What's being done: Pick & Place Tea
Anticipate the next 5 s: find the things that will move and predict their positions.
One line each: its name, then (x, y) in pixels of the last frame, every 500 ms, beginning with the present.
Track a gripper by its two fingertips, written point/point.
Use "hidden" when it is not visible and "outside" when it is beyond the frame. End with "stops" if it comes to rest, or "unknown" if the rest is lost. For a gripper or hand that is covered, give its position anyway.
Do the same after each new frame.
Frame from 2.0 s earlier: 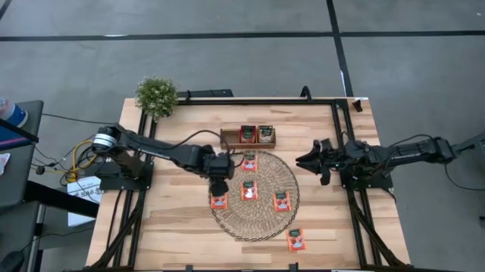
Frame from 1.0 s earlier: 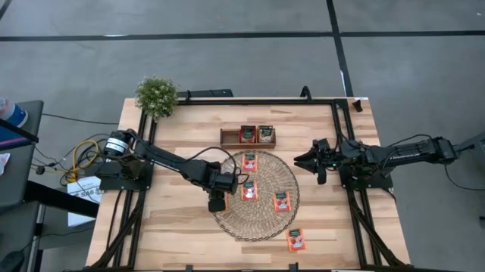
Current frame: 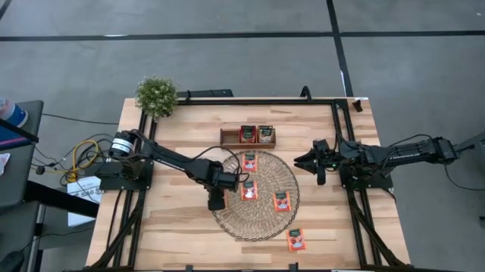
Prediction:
orange tea packet: (219, 200) (219, 200) (220, 199) (221, 199) (224, 177) (227, 156) (230, 134) stops
robot's left gripper: (220, 188)/(220, 193) (219, 189)/(220, 193) (219, 191)/(219, 191) (218, 192)/(218, 192) (223, 169)/(223, 169) (227, 127)/(227, 127) (229, 125)/(229, 125) (229, 131)/(229, 131) (229, 130)/(229, 130) (233, 129)/(233, 129) (233, 126)/(232, 129)

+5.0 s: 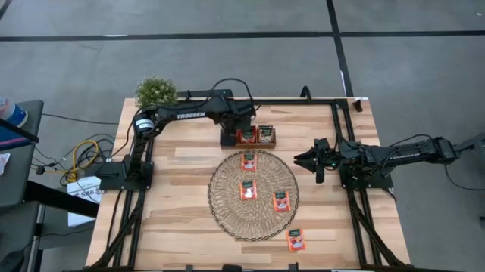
robot's left gripper: (233, 126)/(232, 129) (228, 112)/(228, 116) (248, 151)/(247, 156) (250, 155)/(250, 160) (252, 155)/(252, 160) (251, 157)/(250, 161) (250, 159)/(250, 163) (250, 162)/(250, 163) (246, 165)/(246, 166) (247, 162)/(247, 162) (248, 159)/(247, 165)

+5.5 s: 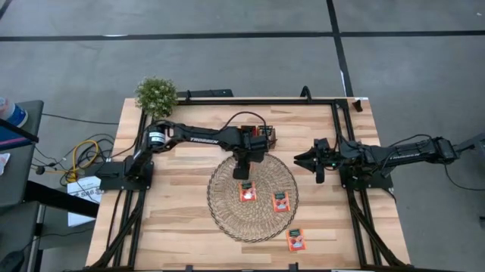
orange tea packet: (246, 164) (246, 164) (246, 164) (246, 165) (246, 165) (246, 165) (246, 164) (246, 163) hidden hidden (233, 131)
robot's left gripper: (247, 159)/(246, 166) (247, 159)/(245, 166) (247, 159)/(246, 166) (247, 160)/(246, 167) (246, 162)/(245, 166) (246, 163)/(246, 165) (246, 163)/(246, 163) (245, 161)/(245, 161) (244, 156)/(244, 156) (236, 141)/(236, 141) (236, 120)/(236, 120)

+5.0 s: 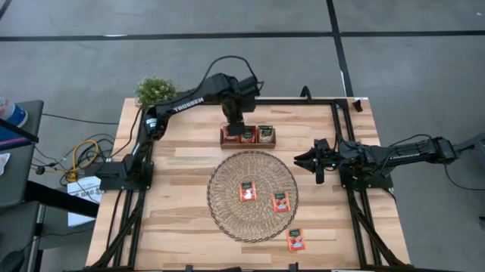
robot's left gripper: (236, 120)/(236, 120) (235, 116)/(235, 116) (232, 122)/(232, 122) (229, 127)/(229, 127) (231, 126)/(231, 126) (231, 128)/(231, 128) (229, 123)/(230, 127) (230, 143)/(231, 149) (249, 176)/(250, 182) stops

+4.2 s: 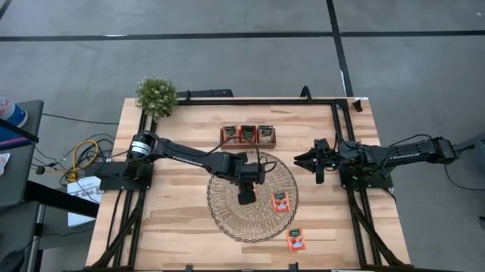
orange tea packet: (247, 191) (247, 191) (247, 191) (247, 191) (246, 190) (245, 187) (244, 185) (239, 166) (233, 147) (230, 129) (229, 131)
robot's left gripper: (250, 178)/(251, 184) (250, 176)/(251, 182) (247, 181)/(248, 186) (246, 181)/(247, 186) (244, 184)/(245, 187) (244, 185)/(244, 185) (241, 181)/(241, 181) (234, 169)/(234, 169) (231, 142)/(231, 142) (227, 121)/(227, 121) (229, 124)/(229, 124)

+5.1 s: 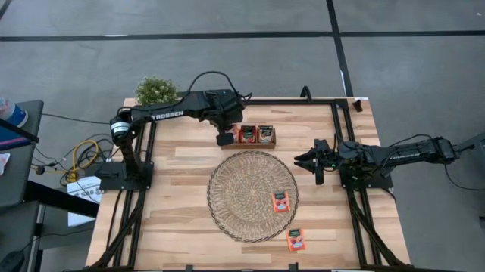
robot's left gripper: (229, 125)/(229, 125) (231, 130)/(231, 130) (229, 129)/(229, 129) (231, 132)/(231, 132) (231, 132)/(231, 132) (231, 130)/(231, 133) (227, 135)/(229, 141) (211, 156)/(214, 162) (198, 161)/(200, 167) (193, 160)/(195, 166) (194, 160)/(195, 166)
robot's right gripper: (294, 163)/(294, 159) (294, 163)/(294, 159) (294, 163)/(294, 159) (294, 163)/(294, 159) (294, 163)/(294, 159) (294, 163)/(294, 159) (295, 172)/(294, 168) (294, 186)/(292, 181) (280, 195)/(280, 190) (284, 196)/(284, 192) (285, 197)/(284, 192)

